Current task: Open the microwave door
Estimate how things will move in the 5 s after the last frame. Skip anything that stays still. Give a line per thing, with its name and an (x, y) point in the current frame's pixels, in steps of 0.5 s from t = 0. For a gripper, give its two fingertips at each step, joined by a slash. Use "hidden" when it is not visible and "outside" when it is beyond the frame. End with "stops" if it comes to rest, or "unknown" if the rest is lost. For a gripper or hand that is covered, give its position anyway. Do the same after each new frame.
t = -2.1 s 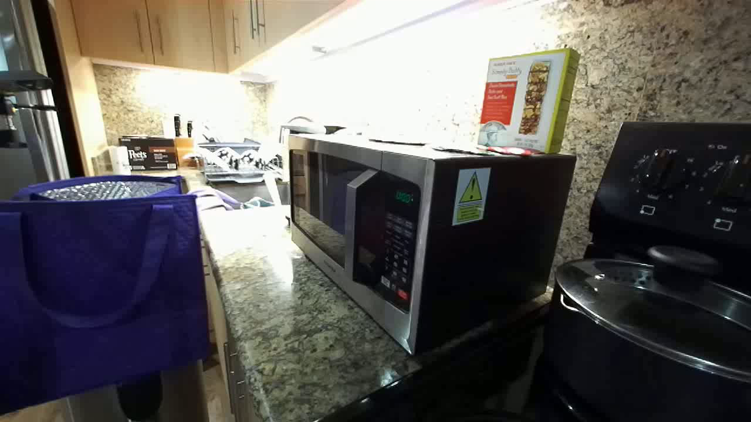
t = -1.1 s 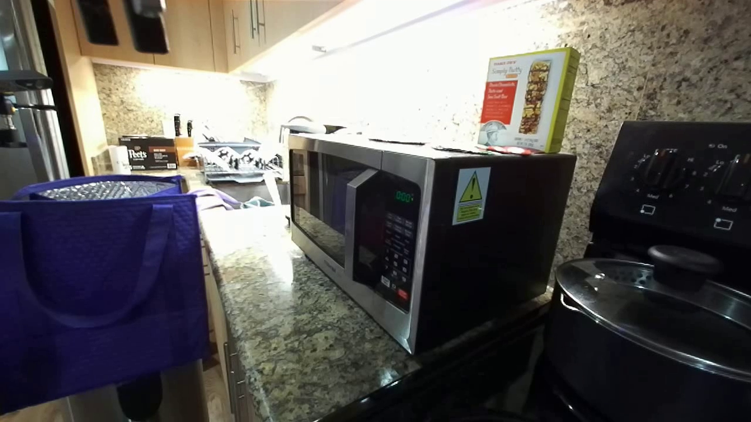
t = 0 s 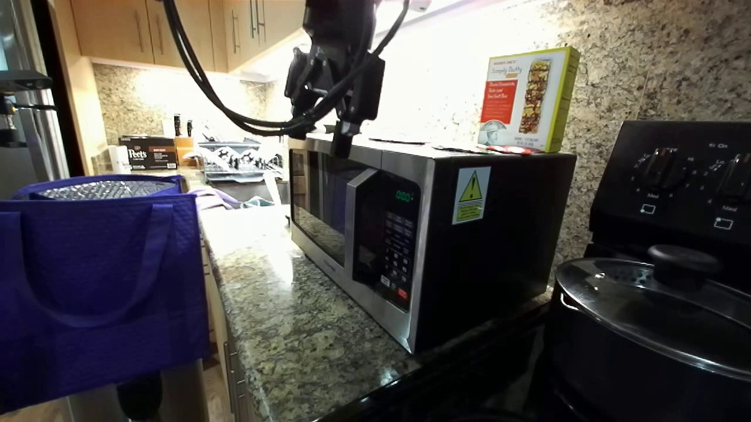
gripper: (336, 157)/(299, 142) (342, 152)/(304, 137) (356, 183)/(321, 167) (368, 182)/(342, 171) (358, 186)/(343, 178) (359, 189)/(351, 185) (351, 190)/(344, 186) (241, 193)/(241, 187) (232, 193)/(232, 183) (251, 163)/(248, 160) (294, 172)/(279, 169)

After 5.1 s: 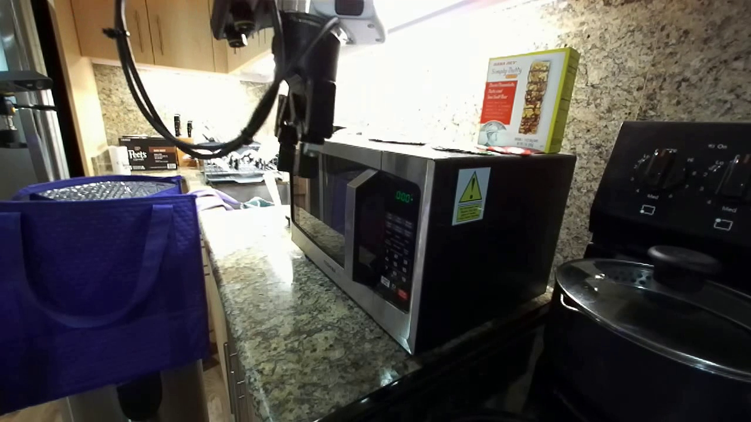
microwave door: (330, 211) (330, 211) (330, 211) (329, 212) (322, 219) (310, 224) (285, 226) (260, 227) (249, 227) stops
gripper: (305, 178)/(286, 173) (362, 202)/(327, 194) (380, 205)/(342, 197) (367, 213)/(348, 207) (361, 214)/(348, 209) (271, 219)/(267, 210) (215, 205)/(213, 187) (179, 181)/(161, 173) (172, 148)/(142, 150) (231, 129)/(173, 136) (264, 161)/(202, 160)

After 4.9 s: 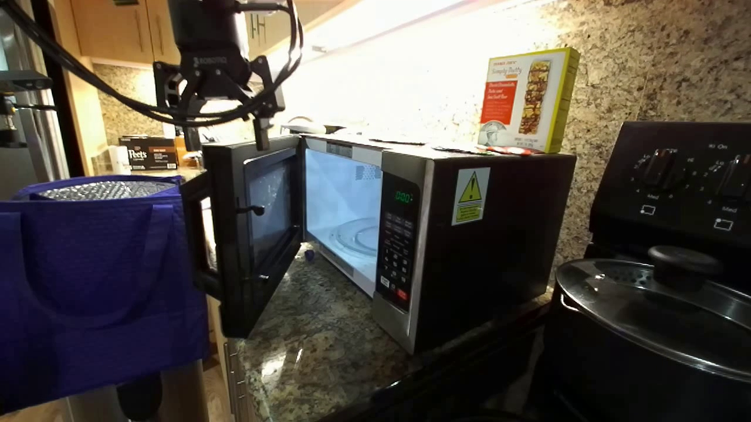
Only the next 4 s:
microwave door: (249, 227) (236, 226) (224, 224) (211, 222) (196, 218) stops
gripper: (260, 150)/(198, 152) (245, 173)/(183, 168) (218, 162)/(158, 158) (212, 145)/(146, 145) (210, 139)/(147, 141) (203, 133)/(140, 137) (201, 101)/(141, 114) (187, 53)/(125, 73) (151, 25)/(87, 53)

